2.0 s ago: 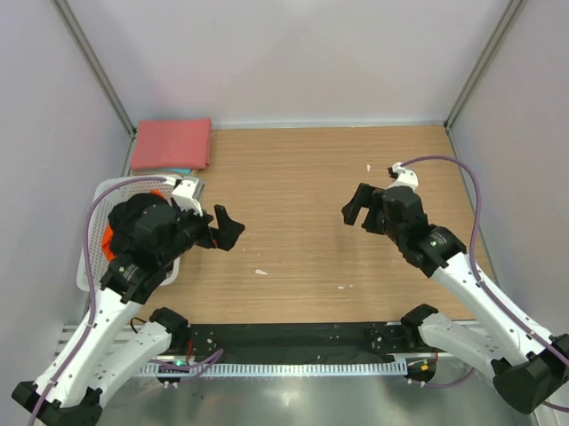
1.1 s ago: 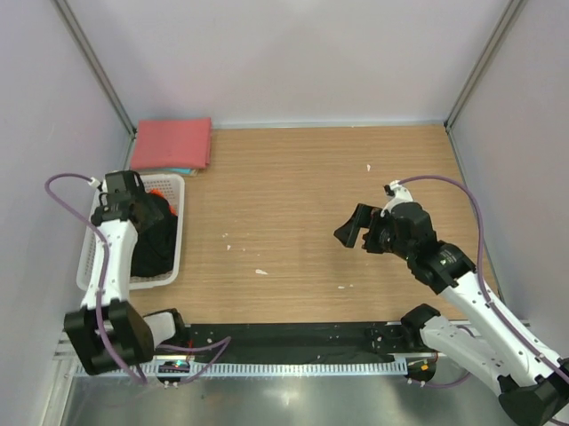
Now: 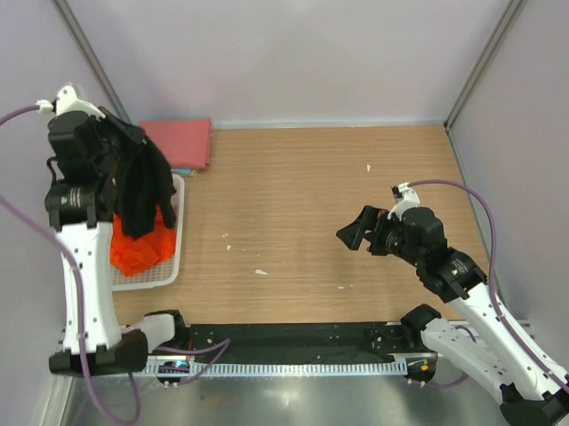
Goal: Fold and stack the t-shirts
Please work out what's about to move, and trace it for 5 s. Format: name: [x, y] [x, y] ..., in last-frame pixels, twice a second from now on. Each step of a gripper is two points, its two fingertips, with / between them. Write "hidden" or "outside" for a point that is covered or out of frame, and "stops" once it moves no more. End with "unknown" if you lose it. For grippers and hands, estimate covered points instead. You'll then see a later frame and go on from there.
black t-shirt: [140, 178] [250, 194] [300, 230] [305, 215] [313, 189] [318, 175] [305, 227] [301, 247] stops
robot's left gripper: [143, 128]/[143, 128] [252, 176]/[253, 176] [243, 247]/[256, 244] [253, 231]/[272, 227] [279, 219]/[279, 219] [277, 88]/[277, 88] [277, 202]/[277, 202] [250, 256]/[267, 255] [230, 222]/[247, 220] [235, 209]/[249, 207] [257, 191]/[257, 191]
robot's right gripper: [338, 232]/[364, 235] [345, 232]/[372, 238] [353, 250]/[374, 259] [351, 264]/[368, 275] [353, 259]/[356, 261] [412, 125]/[412, 125] [403, 203]/[403, 204] [378, 255]/[379, 255] [381, 252]/[381, 252] [380, 248]/[380, 248] [383, 240]/[383, 241]

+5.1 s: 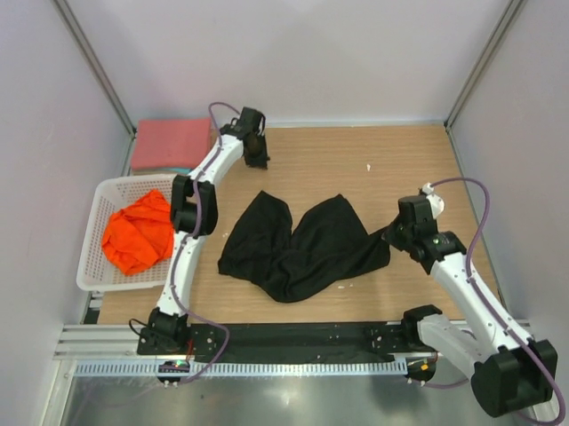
robot's left gripper: [267, 167]/[267, 167] [255, 154]/[260, 151] [258, 228]/[273, 227] [255, 245]/[255, 245] [231, 260]/[231, 260] [223, 245]/[237, 243] [252, 208]/[258, 209] [255, 210]/[261, 210] [254, 212]/[260, 213] [257, 214]/[257, 214] [257, 199]/[257, 199]
robot's right gripper: [386, 234]/[386, 234] [394, 222]/[394, 222] [384, 237]/[384, 237] [382, 243]/[382, 243] [382, 246]/[382, 246] [381, 245]/[391, 252] [377, 239]/[386, 244] [374, 237]/[382, 243] [373, 237]/[381, 242] [374, 240]/[382, 245] [375, 234]/[384, 240]

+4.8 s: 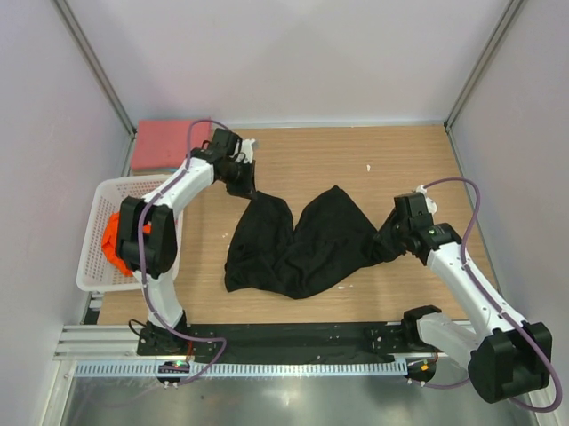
black t-shirt: [304, 245] [304, 245] [304, 245] [304, 245] [304, 245] [304, 245] [304, 245] [293, 242] stops
robot's left gripper: [258, 199]/[258, 199] [252, 207]/[259, 208] [253, 213]/[260, 214] [256, 213]/[260, 214] [258, 213]/[260, 214] [258, 213]/[258, 213] [241, 200]/[241, 200] [204, 194]/[204, 194] [207, 220]/[207, 220] [209, 227]/[209, 227] [209, 228]/[209, 228]
robot's right gripper: [375, 237]/[383, 243] [375, 232]/[383, 238] [373, 231]/[381, 238] [373, 232]/[381, 238] [373, 234]/[381, 241] [375, 236]/[384, 243] [380, 227]/[390, 235] [381, 231]/[393, 241] [371, 205]/[382, 214] [362, 208]/[370, 215] [362, 216]/[368, 222]

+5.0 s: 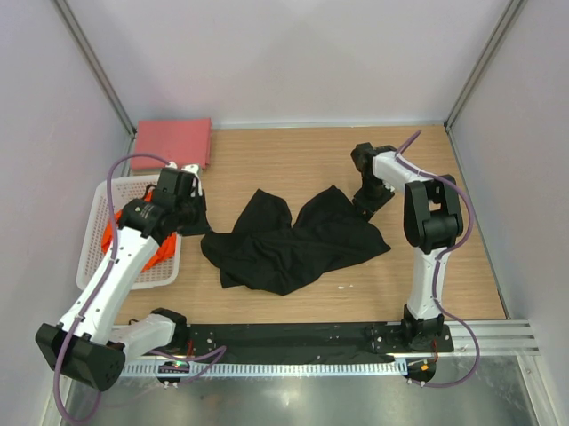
black t-shirt: [293, 242] [296, 242] [296, 237] [282, 199] [296, 219] [300, 238] [305, 173] [307, 166] [313, 195] [314, 210] [316, 208]
robot's left gripper: [209, 228]/[209, 228] [209, 228]/[209, 228] [217, 210]/[217, 210] [190, 143]/[190, 143] [145, 186]/[145, 186] [209, 119]/[209, 119] [200, 66]/[200, 66] [218, 163]/[218, 163] [222, 225]/[222, 225] [225, 231]/[225, 231] [234, 200]/[234, 200]
robot's right gripper: [362, 216]/[369, 222] [369, 216]/[370, 216] [387, 200]/[387, 200] [420, 150]/[421, 150] [481, 180]/[481, 180] [402, 120]/[402, 120] [431, 70]/[431, 70] [425, 163]/[425, 164] [413, 233]/[413, 233] [415, 246]/[415, 246] [420, 244]/[420, 244]

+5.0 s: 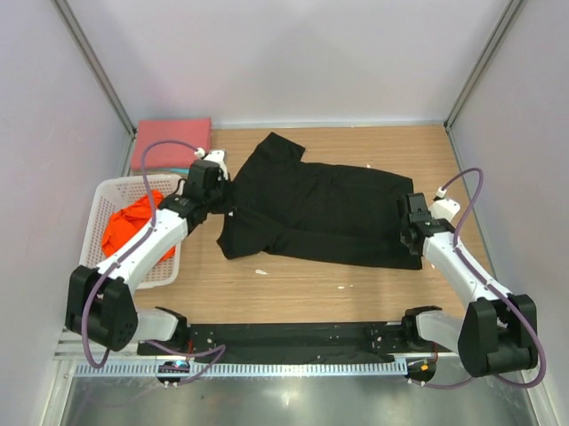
robot's left gripper: [233, 202]/[233, 202] [237, 194]/[237, 194] [239, 193]/[239, 193] [228, 202]/[235, 203] [238, 244]/[244, 243] [224, 242]/[228, 242] [221, 228]/[230, 227] [219, 242]/[225, 241] [215, 221]/[222, 220] [227, 227]/[233, 226] [227, 231]/[233, 230]
robot's right gripper: [420, 244]/[420, 245] [417, 233]/[417, 233] [415, 229]/[415, 229] [408, 222]/[413, 224] [401, 248]/[404, 249] [409, 245]/[412, 246] [393, 215]/[399, 218] [301, 194]/[309, 193] [271, 201]/[276, 200] [266, 203]/[270, 202] [269, 200]/[269, 200]

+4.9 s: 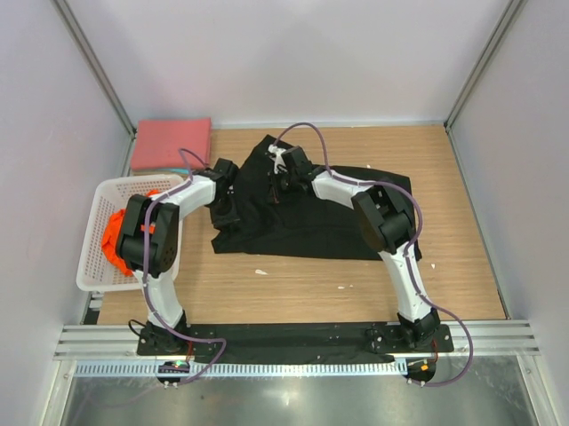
robot's left gripper: [227, 231]/[233, 230] [227, 231]/[232, 230] [228, 216]/[235, 215] [230, 218]/[236, 216] [225, 221]/[231, 219] [218, 214]/[224, 212] [225, 227]/[231, 225] [230, 242]/[238, 238] [235, 246]/[244, 242] [236, 255]/[244, 252] [238, 257]/[242, 255]
robot's right gripper: [267, 202]/[267, 202] [268, 194]/[268, 194] [265, 201]/[274, 198] [261, 207]/[270, 203] [266, 210]/[266, 210] [253, 246]/[257, 242] [258, 232]/[267, 225] [267, 230]/[275, 222] [269, 230]/[270, 229] [273, 238]/[274, 236] [270, 236]/[276, 230]

